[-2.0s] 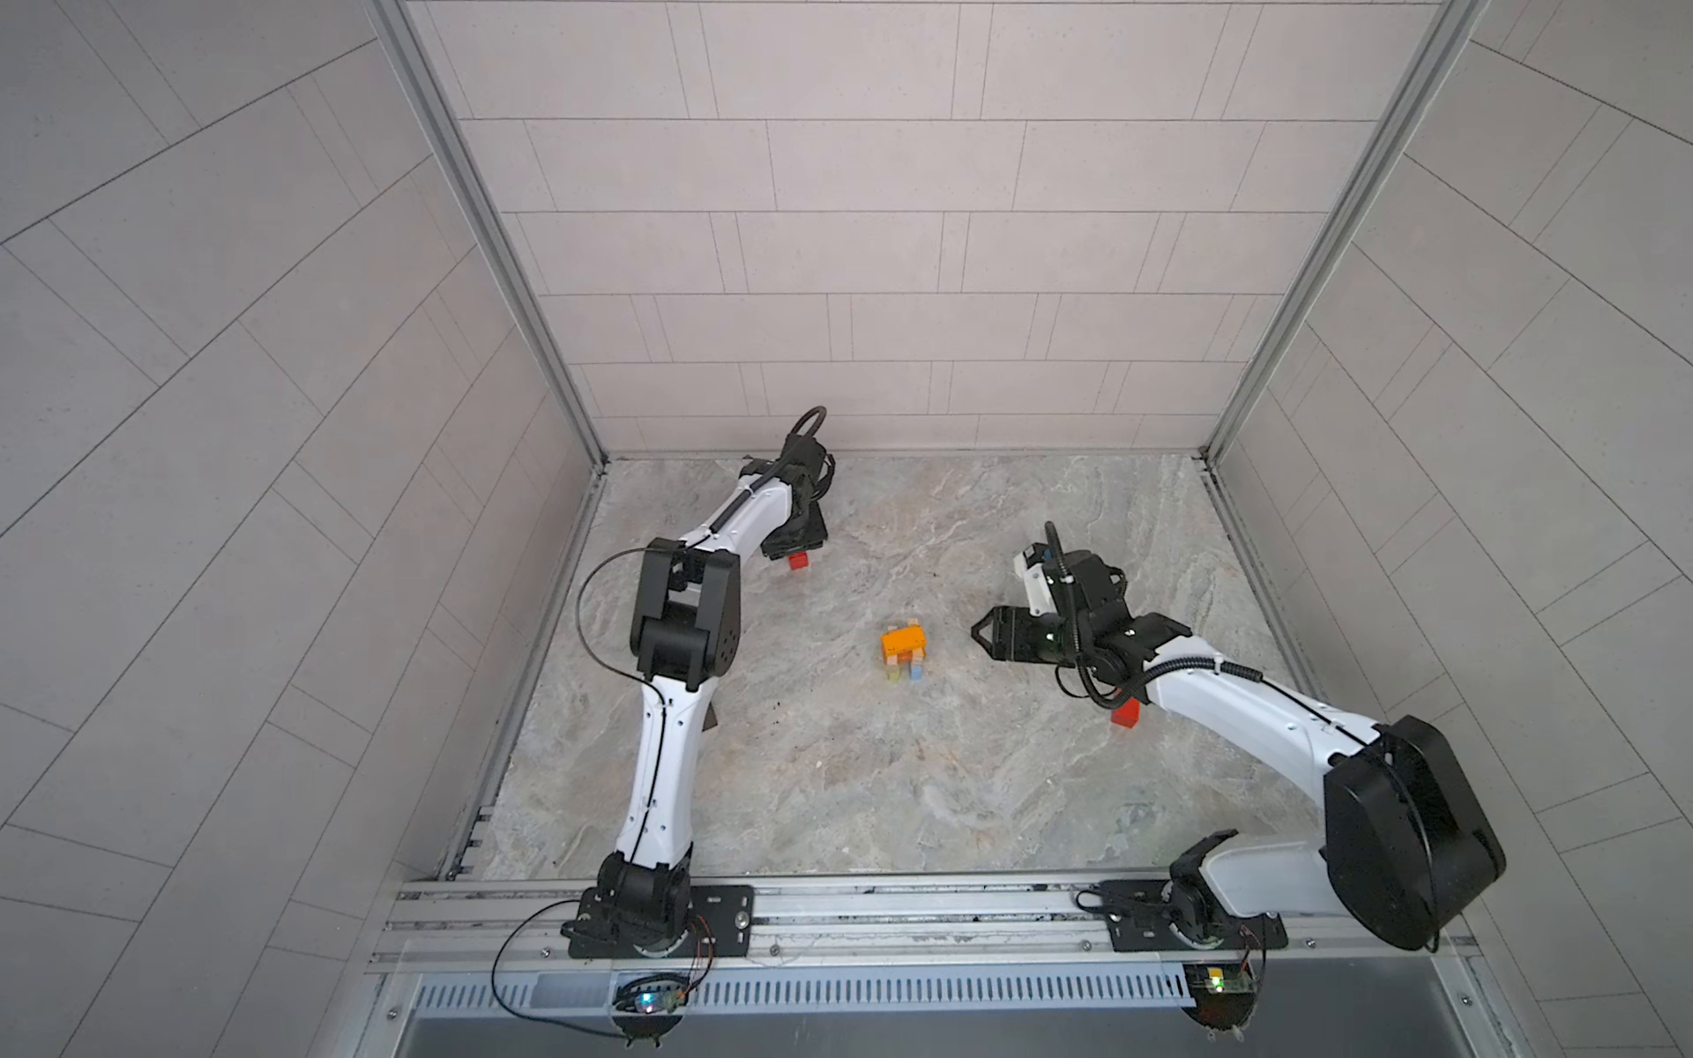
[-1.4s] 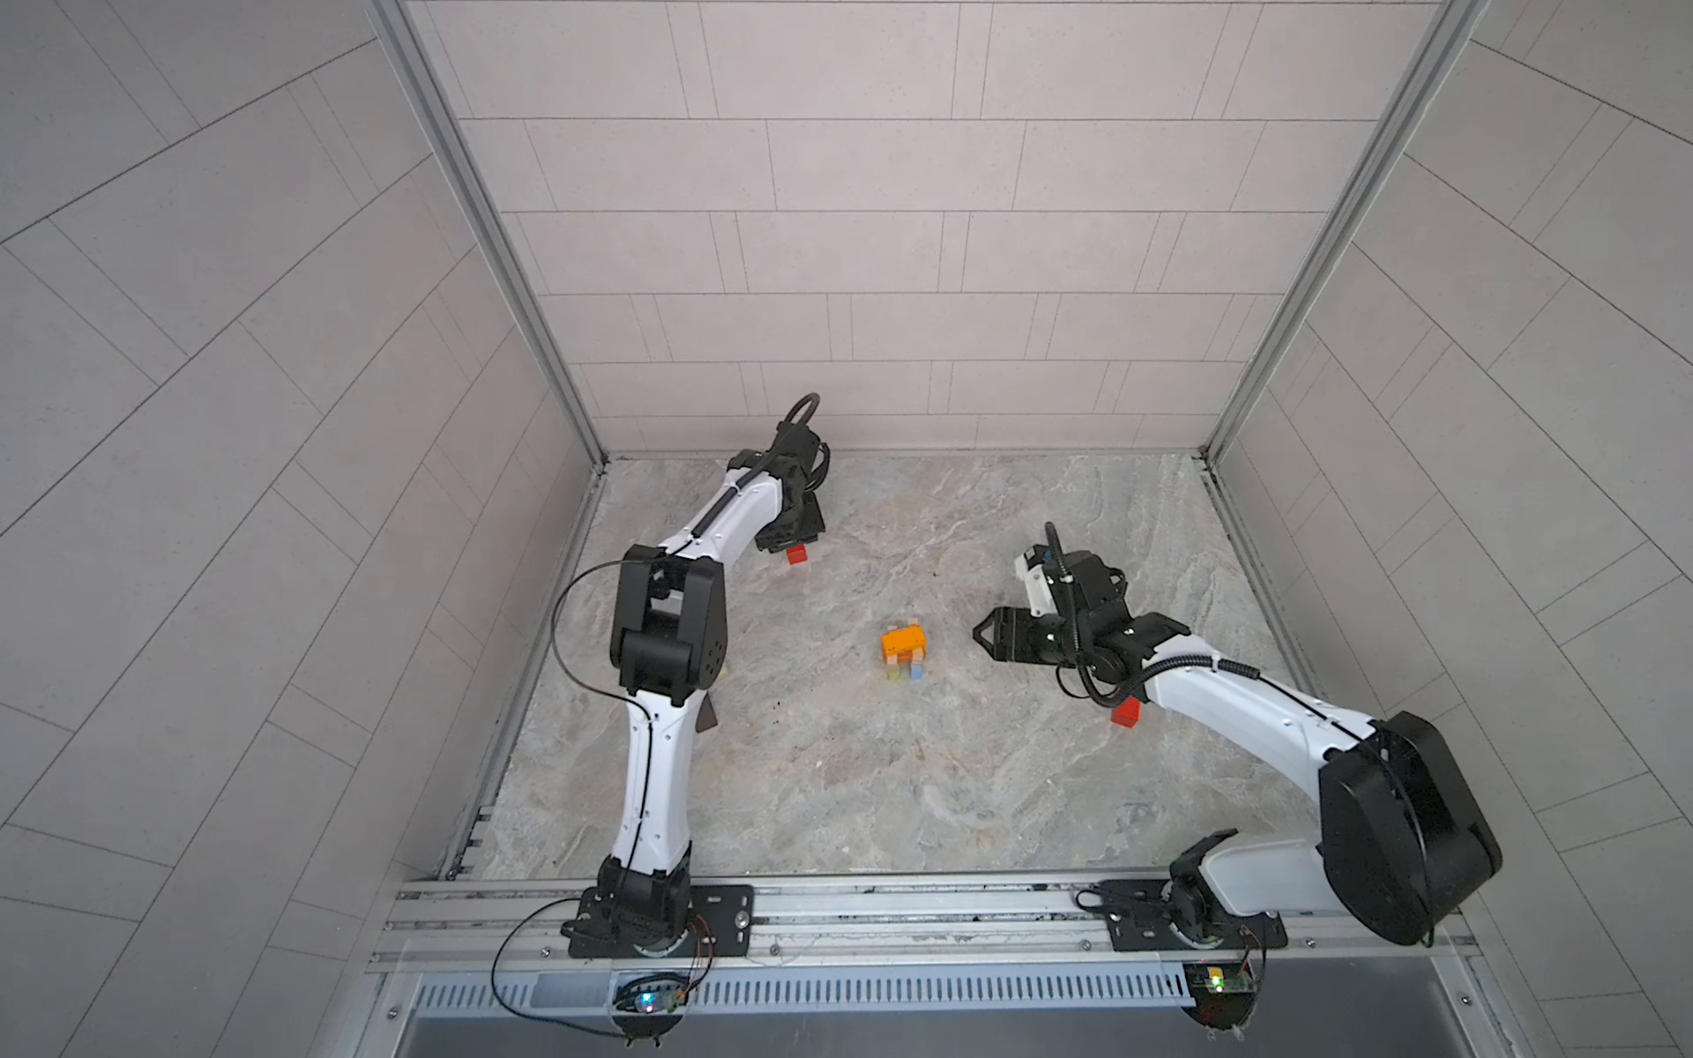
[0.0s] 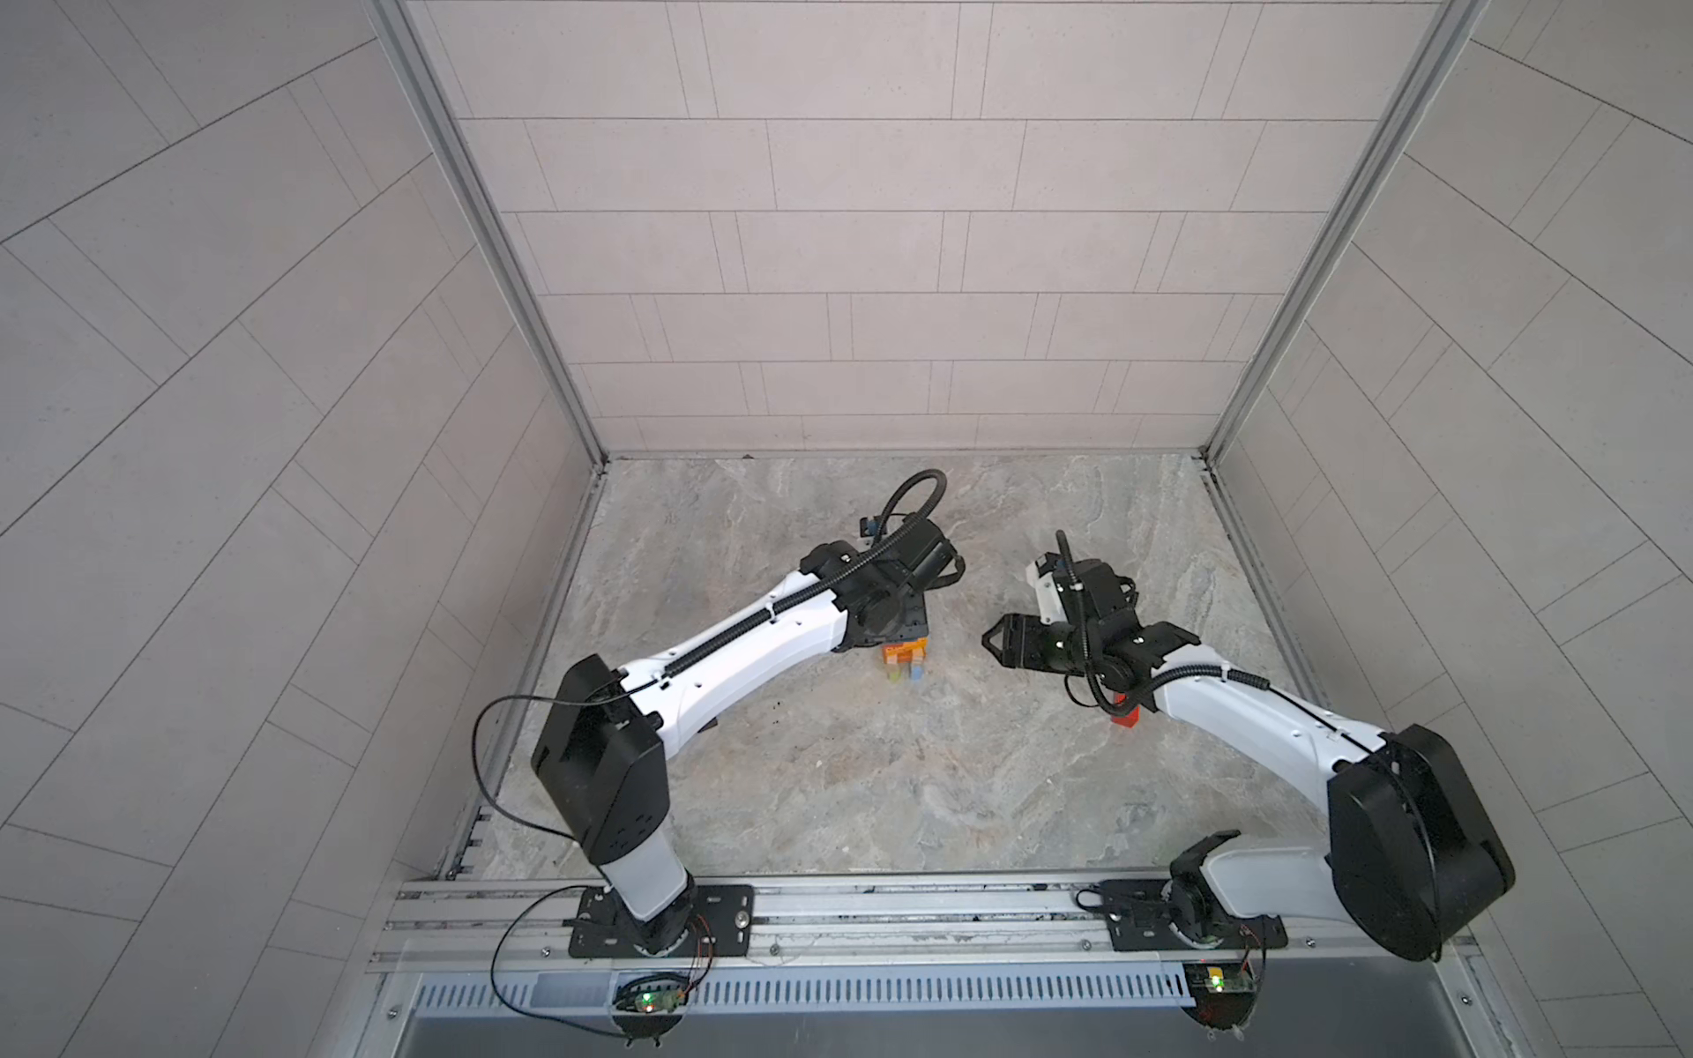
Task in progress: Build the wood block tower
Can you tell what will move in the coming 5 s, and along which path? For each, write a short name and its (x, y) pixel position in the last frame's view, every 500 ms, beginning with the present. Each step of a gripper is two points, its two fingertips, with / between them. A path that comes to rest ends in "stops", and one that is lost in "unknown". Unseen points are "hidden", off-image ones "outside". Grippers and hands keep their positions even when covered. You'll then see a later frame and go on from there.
left gripper: (881, 635)/(910, 630) (882, 638)/(912, 633) (884, 640)/(913, 635) (884, 641)/(913, 635) (884, 642)/(913, 637) (879, 643)/(918, 637) (873, 643)/(926, 637) (863, 638)/(919, 633) (823, 697)/(877, 693) (799, 731)/(852, 729) (789, 726)/(842, 723)
right gripper: (981, 635)/(984, 645) (981, 635)/(984, 645) (981, 635)/(984, 645) (979, 637)/(981, 648) (979, 637)/(981, 648) (983, 637)/(985, 648) (987, 637)/(990, 648) (1016, 628)/(1021, 641) (1078, 651)/(1085, 672) (1114, 675)/(1117, 700) (1122, 682)/(1119, 712)

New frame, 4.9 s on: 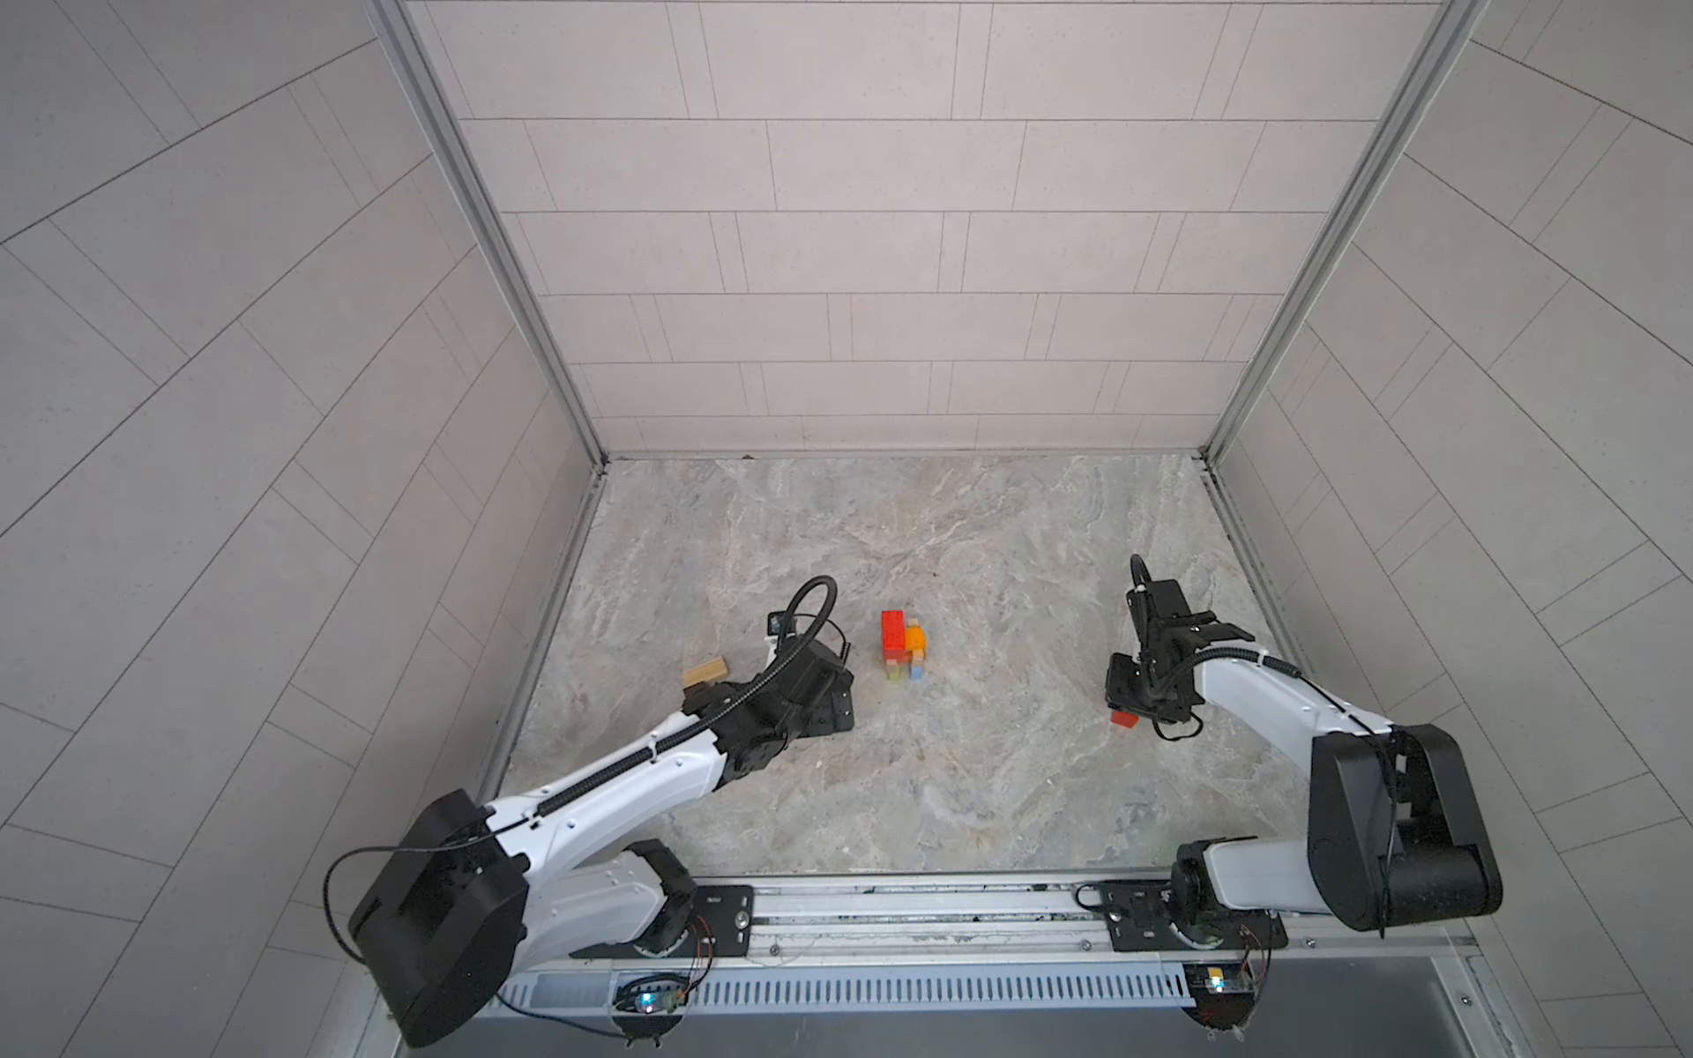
red block: (1127, 706) (1127, 690) (1069, 632) (973, 611) (936, 619) (918, 622) stops
left gripper: (791, 727)/(844, 725) (783, 722)/(836, 717) (778, 717)/(831, 712) (772, 712)/(825, 706) stops
right gripper: (1122, 685)/(1119, 714) (1124, 672)/(1122, 704) (1069, 614)/(1071, 648) (971, 595)/(979, 630) (934, 600)/(939, 635) (918, 603)/(920, 635) stops

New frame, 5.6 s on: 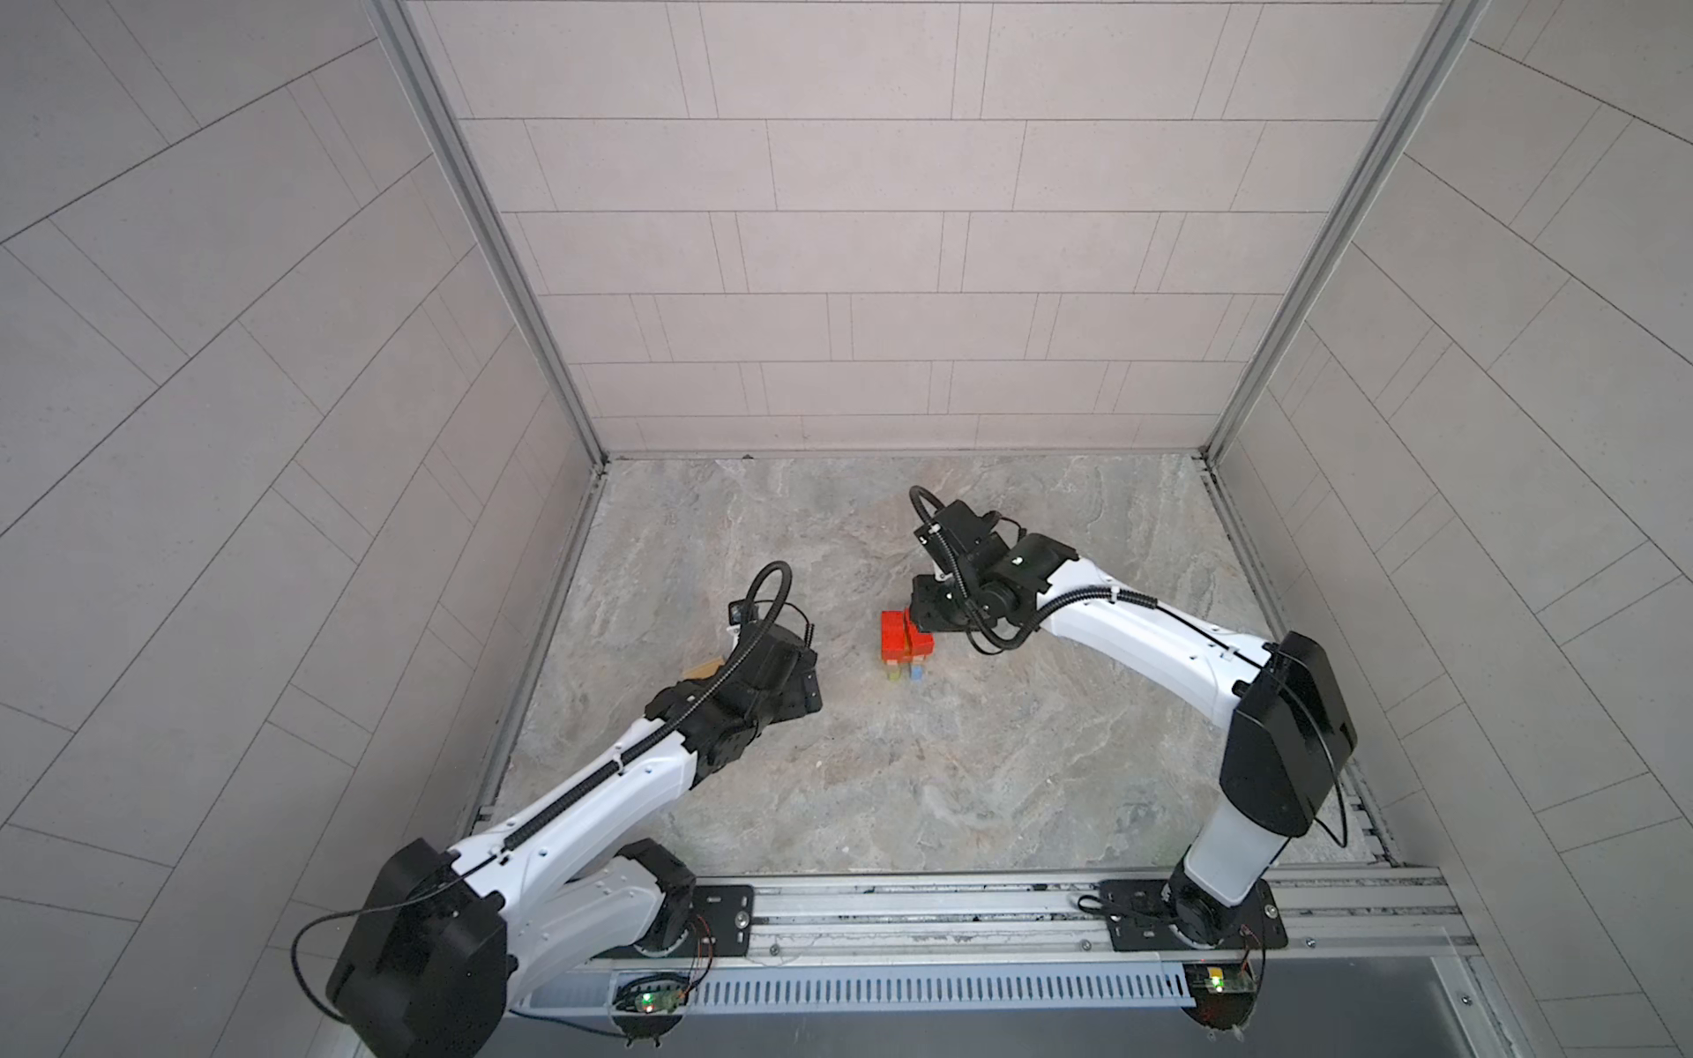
left gripper: (762, 712)/(815, 704) (771, 691)/(822, 681) (804, 670)/(841, 661) (851, 653)/(866, 647) (872, 650)/(882, 645) (877, 648)/(888, 643) (878, 648)/(889, 643) (828, 645)/(862, 637) (738, 632)/(786, 616) (698, 656)/(749, 637) (687, 665)/(745, 645)
right gripper: (918, 595)/(920, 630) (950, 599)/(953, 630) (952, 608)/(954, 627) (938, 620)/(940, 630) (931, 624)/(934, 632) (931, 624)/(934, 632) (933, 626)/(936, 634) (966, 611)/(971, 622) (981, 637)/(984, 648) stops

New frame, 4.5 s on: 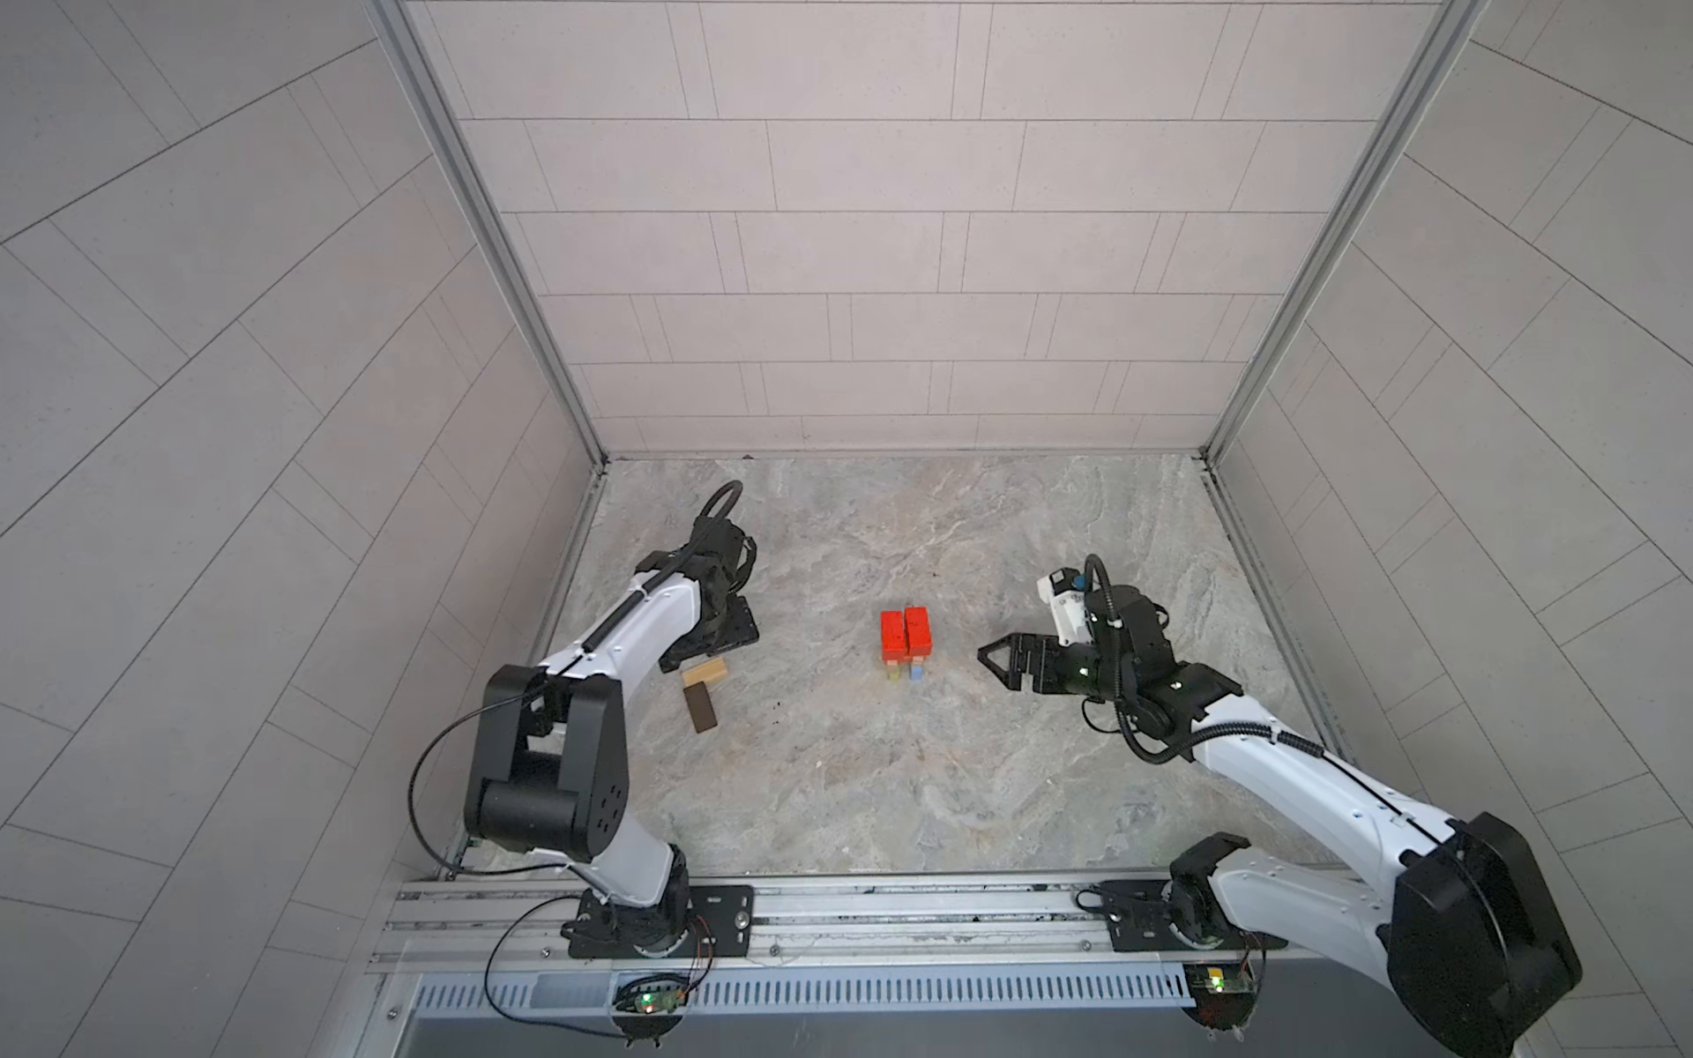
light wood block: (704, 672) (704, 672) (704, 672) hidden hidden hidden hidden (757, 651) stops
left gripper: (698, 656)/(749, 637) (687, 665)/(745, 645) (681, 669)/(740, 650) (679, 674)/(736, 655) (677, 682)/(733, 661) (682, 672)/(730, 653) (704, 653)/(749, 643) (751, 659)/(772, 632) (786, 651)/(801, 614) (720, 635)/(775, 630) (715, 644)/(766, 630)

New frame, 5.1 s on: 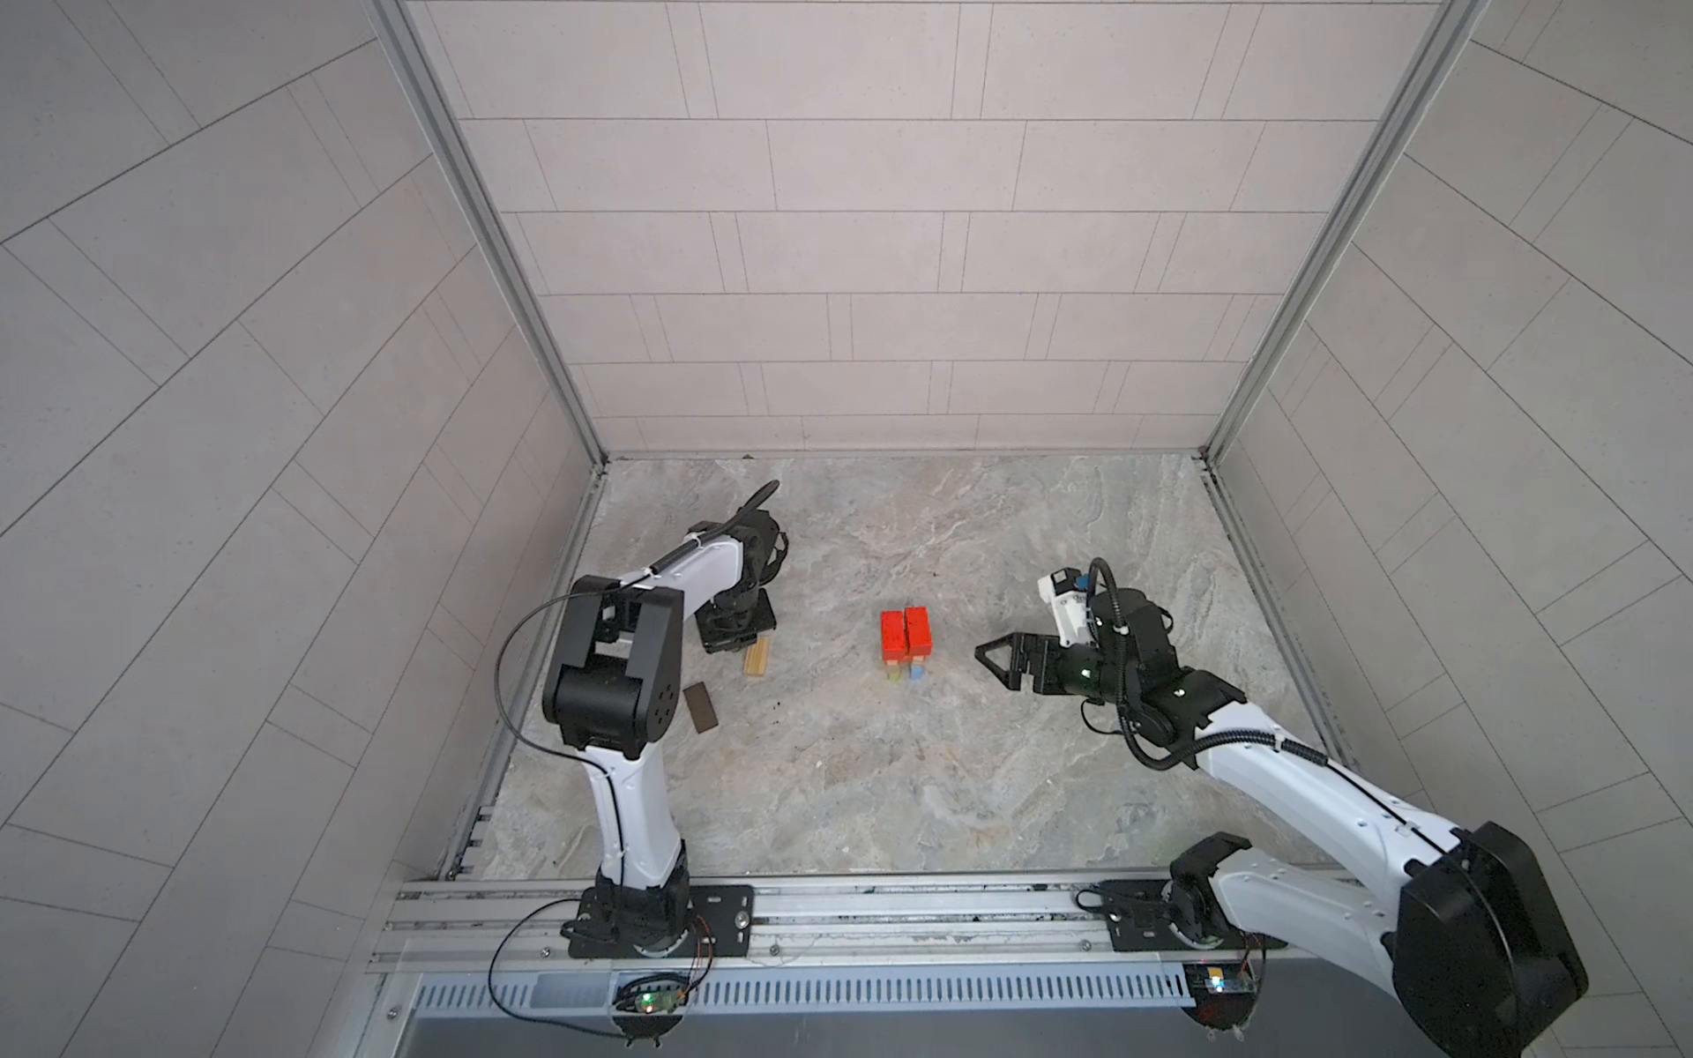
left gripper: (714, 645)/(765, 630) (739, 645)/(788, 631) (749, 648)/(799, 635) (746, 652)/(800, 642) (742, 657)/(801, 648) (742, 653)/(801, 645) (743, 642)/(799, 633) (745, 632)/(797, 622) (771, 627)/(823, 618) (819, 628)/(872, 622) (867, 629)/(921, 625)

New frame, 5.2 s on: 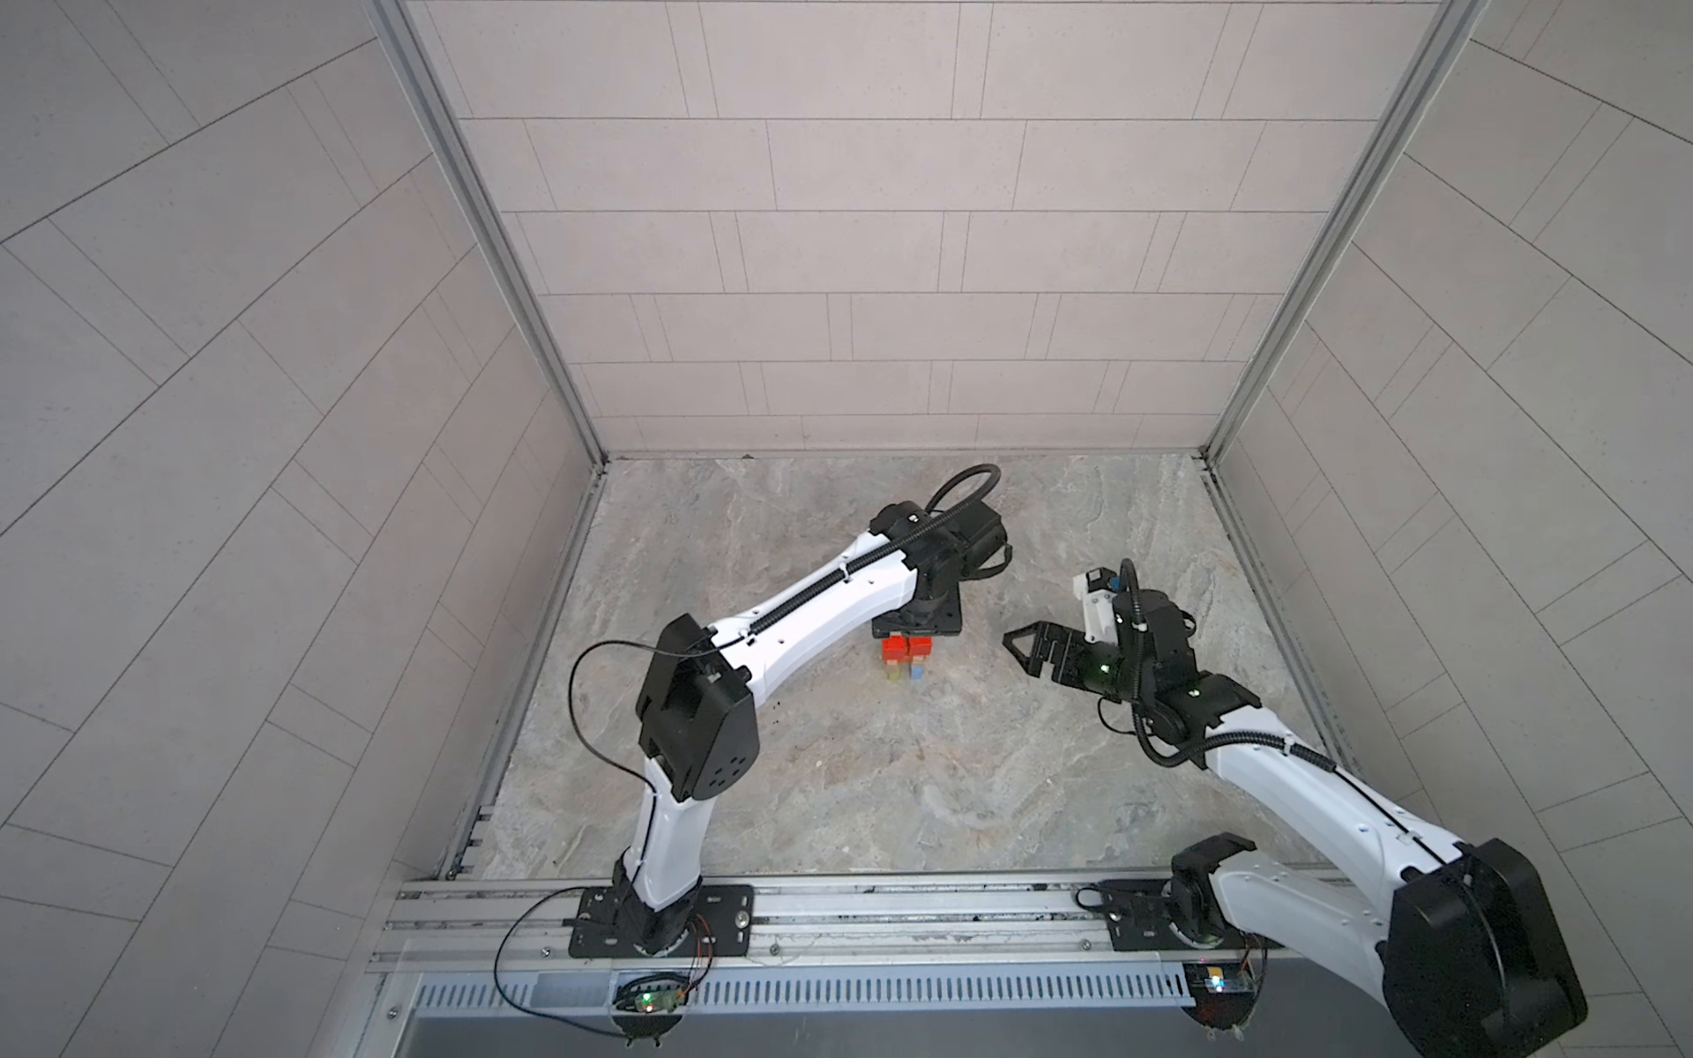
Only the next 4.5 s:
left gripper: (889, 630)/(944, 627) (884, 626)/(939, 624) (880, 623)/(933, 620) (878, 623)/(933, 619) (872, 621)/(932, 616) (861, 616)/(930, 610) (762, 653)/(824, 633) (653, 712)/(704, 672) (632, 738)/(680, 690) (648, 727)/(693, 680)

